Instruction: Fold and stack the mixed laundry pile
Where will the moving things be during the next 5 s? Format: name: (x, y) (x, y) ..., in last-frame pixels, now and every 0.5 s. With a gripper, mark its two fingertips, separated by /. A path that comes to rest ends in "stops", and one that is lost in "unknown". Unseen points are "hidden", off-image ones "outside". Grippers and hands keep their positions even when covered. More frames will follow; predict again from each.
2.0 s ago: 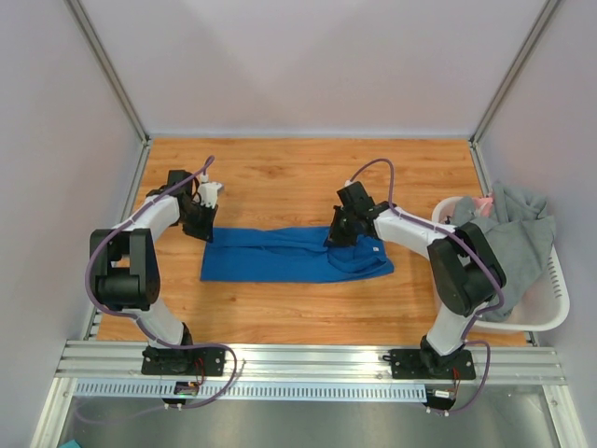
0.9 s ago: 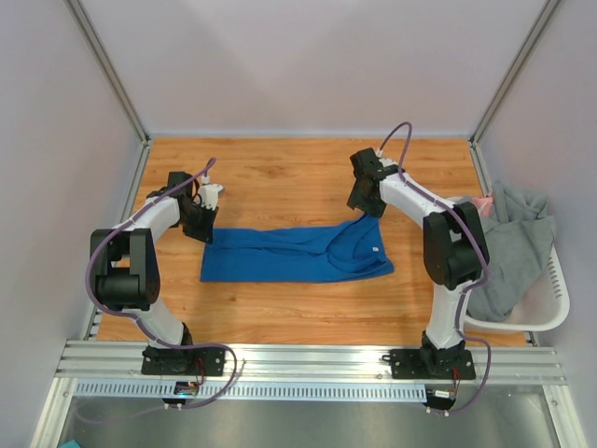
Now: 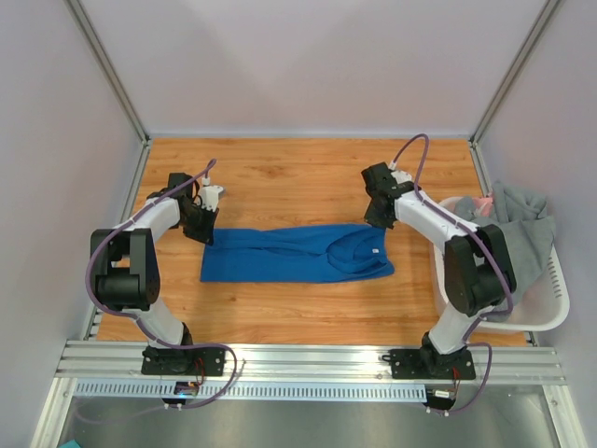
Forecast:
blue t-shirt: (298, 254) (297, 255) (296, 257) (296, 257) (296, 257) (295, 254) (286, 237) (284, 230) (284, 230) (287, 230) (292, 231)
robot's left gripper: (213, 243)/(213, 243) (213, 242)/(213, 242) (212, 245)/(212, 245) (204, 241)/(212, 245) (212, 231)/(213, 232) (216, 241)/(218, 242) (213, 251)/(223, 258) (212, 262)/(222, 268) (211, 260)/(221, 267) (197, 253)/(209, 259) (196, 252)/(208, 258)
robot's right gripper: (376, 225)/(376, 225) (375, 247)/(375, 247) (378, 245)/(378, 245) (372, 236)/(387, 242) (376, 238)/(382, 241) (372, 265)/(373, 265) (355, 202)/(356, 202) (337, 176)/(346, 180) (335, 152)/(349, 157) (254, 283)/(265, 271) (250, 297)/(256, 290)

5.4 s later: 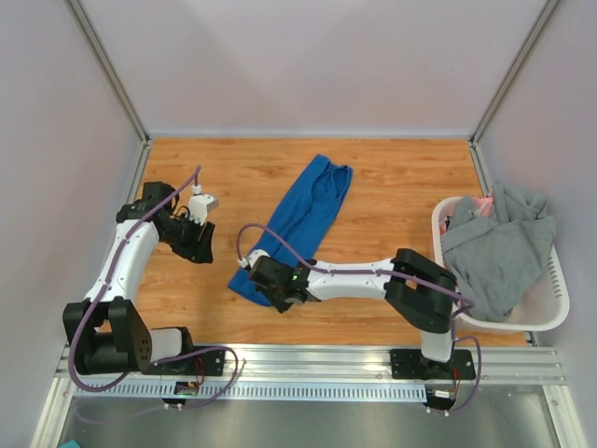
blue t-shirt: (296, 231) (309, 246) (312, 251) (312, 251) (312, 251) (316, 242) (318, 225) (317, 217) stops
robot's left gripper: (202, 254)/(213, 261) (228, 256)/(235, 267) (239, 276)/(240, 294) (275, 308)/(263, 324) (286, 311)/(278, 320) (294, 305)/(294, 305) (294, 254)/(294, 254) (292, 223)/(292, 223) (294, 223)/(295, 226) (284, 181)/(294, 197) (286, 237)/(286, 252)
robot's right gripper: (280, 303)/(280, 303) (319, 320)/(320, 319) (320, 322)/(338, 312) (340, 316)/(352, 317) (328, 320)/(336, 321) (340, 311)/(340, 311) (347, 267)/(347, 267) (344, 237)/(344, 237) (344, 234)/(349, 237) (349, 222)/(359, 226) (335, 237)/(339, 238)

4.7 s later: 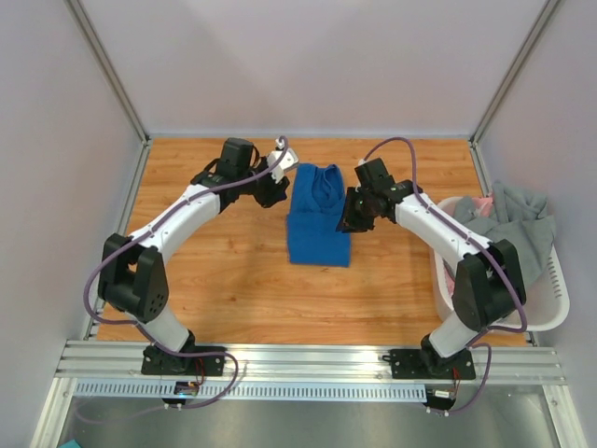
blue t-shirt: (319, 216) (319, 216) (319, 216) (319, 216) (319, 220) (320, 227) (315, 263) (313, 271) (314, 264) (314, 257) (315, 257)
robot's left gripper: (281, 187)/(287, 198) (289, 261)/(285, 279) (299, 257)/(293, 274) (296, 262)/(293, 269) (295, 264)/(295, 264) (290, 273)/(290, 273) (276, 295)/(276, 295) (283, 259)/(283, 259) (287, 234)/(287, 234) (282, 222)/(288, 228) (285, 212)/(287, 213)
robot's right gripper: (339, 229)/(343, 230) (338, 246)/(347, 248) (342, 262)/(353, 266) (341, 262)/(349, 265) (344, 264)/(344, 264) (348, 273)/(348, 274) (349, 300)/(349, 300) (349, 274)/(349, 274) (346, 244)/(346, 244) (340, 226)/(351, 233) (339, 240)/(339, 240)

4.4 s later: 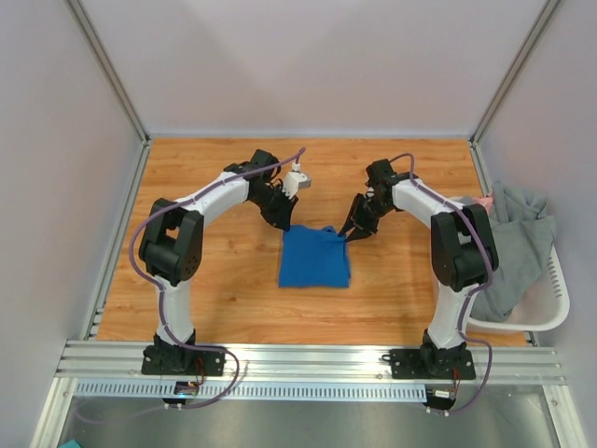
blue t-shirt: (314, 258) (315, 257) (315, 256) (316, 250) (317, 246) stops
robot's left gripper: (288, 228)/(289, 229) (276, 207)/(279, 209) (301, 238)/(302, 240) (294, 228)/(297, 229) (298, 208)/(302, 211) (324, 221)/(327, 223) (321, 212)/(326, 216) (288, 207)/(300, 214) (281, 234)/(295, 239) (287, 241)/(297, 243) (296, 243)/(296, 243)
robot's right gripper: (340, 235)/(347, 239) (351, 224)/(354, 226) (330, 247)/(330, 247) (336, 236)/(336, 236) (340, 222)/(340, 222) (331, 225)/(331, 225) (333, 221)/(335, 222) (344, 232)/(356, 237) (350, 254)/(350, 254) stops

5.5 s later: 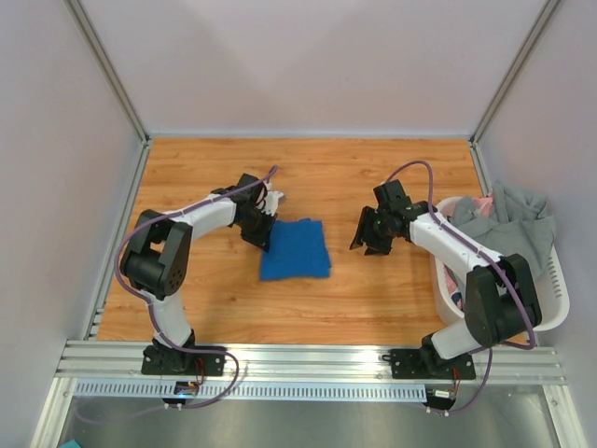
blue t-shirt: (295, 250) (227, 266) (170, 280) (144, 282) (134, 281) (134, 281) (134, 282) (135, 285) (136, 290) stops
robot's left gripper: (268, 249)/(268, 249) (198, 265)/(198, 265) (143, 278)/(143, 278) (117, 276)/(117, 276) (107, 277)/(107, 277) (82, 256)/(105, 265) (124, 269)/(131, 271) (135, 287)/(141, 288) (132, 297)/(139, 297) (124, 290)/(136, 291) (118, 274)/(128, 273)
robot's right gripper: (352, 248)/(365, 253) (356, 250)/(370, 255) (360, 249)/(374, 253) (362, 246)/(378, 250) (362, 245)/(378, 249) stops

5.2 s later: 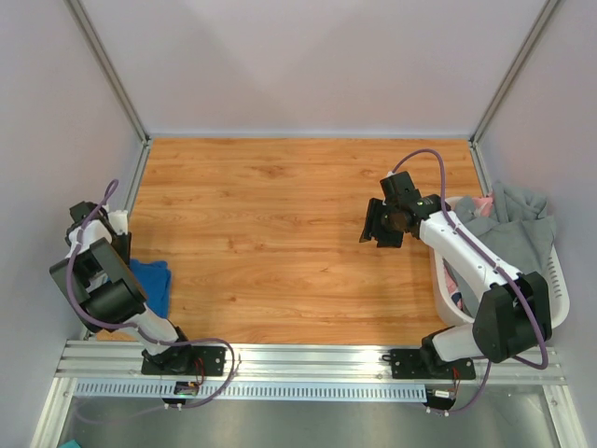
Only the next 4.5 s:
grey shirt: (501, 249) (501, 249) (501, 249) (501, 249) (501, 248) (494, 204) (395, 171) (280, 215) (259, 256) (266, 259)
robot's left gripper: (117, 272)/(127, 272) (113, 276)/(124, 275) (105, 233)/(131, 233) (156, 167)/(187, 183) (180, 148)/(209, 165) (193, 178)/(218, 192) (198, 180)/(221, 196) (195, 179)/(219, 197) (210, 212)/(230, 225) (210, 230)/(228, 252)
robot's right gripper: (362, 240)/(377, 245) (362, 238)/(377, 243) (427, 186)/(449, 200) (515, 208)/(535, 231) (537, 234)/(537, 234) (572, 172)/(572, 172) (349, 39)/(349, 39) (287, 67)/(287, 67) (316, 195)/(320, 197) (333, 210)/(359, 206)

